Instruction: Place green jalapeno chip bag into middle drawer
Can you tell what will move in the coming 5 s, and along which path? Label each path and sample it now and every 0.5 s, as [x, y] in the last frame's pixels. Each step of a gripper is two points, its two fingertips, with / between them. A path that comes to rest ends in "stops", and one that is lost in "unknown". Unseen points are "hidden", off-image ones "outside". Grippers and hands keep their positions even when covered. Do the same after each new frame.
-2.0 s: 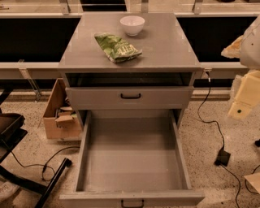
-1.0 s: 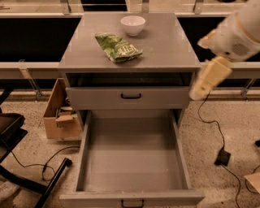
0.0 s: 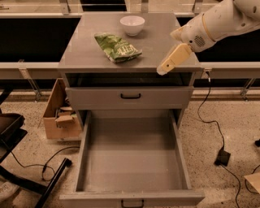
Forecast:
green jalapeno chip bag: [117, 48] [117, 48] [117, 48] [117, 48] [117, 48] [117, 48] [117, 48] [119, 47] [120, 46] [122, 43] [127, 40]
robot gripper with yellow fingers: [160, 73]/[160, 67] [153, 66]/[152, 62] [142, 56]/[141, 52] [133, 48]/[133, 46] [123, 43]/[124, 40] [114, 44]/[115, 41] [110, 50]/[111, 46] [114, 54]/[114, 49] [117, 52]/[117, 48] [121, 49]/[120, 47] [128, 46]/[127, 43]

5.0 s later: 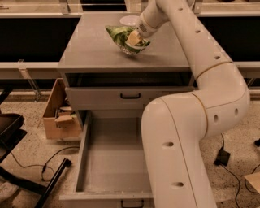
green jalapeno chip bag: [127, 40] [146, 30] [161, 36] [168, 54] [161, 84] [153, 107] [141, 118] [128, 134] [115, 148] [113, 152] [113, 155]
robot gripper with yellow fingers: [128, 46]/[127, 43] [146, 36]/[145, 33] [162, 43]/[160, 40] [169, 62]/[167, 59] [163, 91]/[162, 88] [155, 114]/[154, 110] [144, 124]/[143, 120] [131, 138]/[130, 135] [118, 152]/[117, 149] [115, 155]/[115, 152] [113, 158]/[113, 154]

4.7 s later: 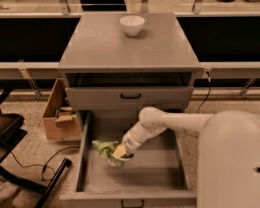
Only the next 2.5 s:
green jalapeno chip bag: [112, 153] [113, 156] [114, 159] [115, 161] stops
robot gripper with yellow fingers: [115, 156]/[114, 153] [112, 159]/[112, 154] [110, 161]/[111, 155] [108, 162]/[110, 156] [112, 158]/[113, 152] [115, 154]/[115, 147]

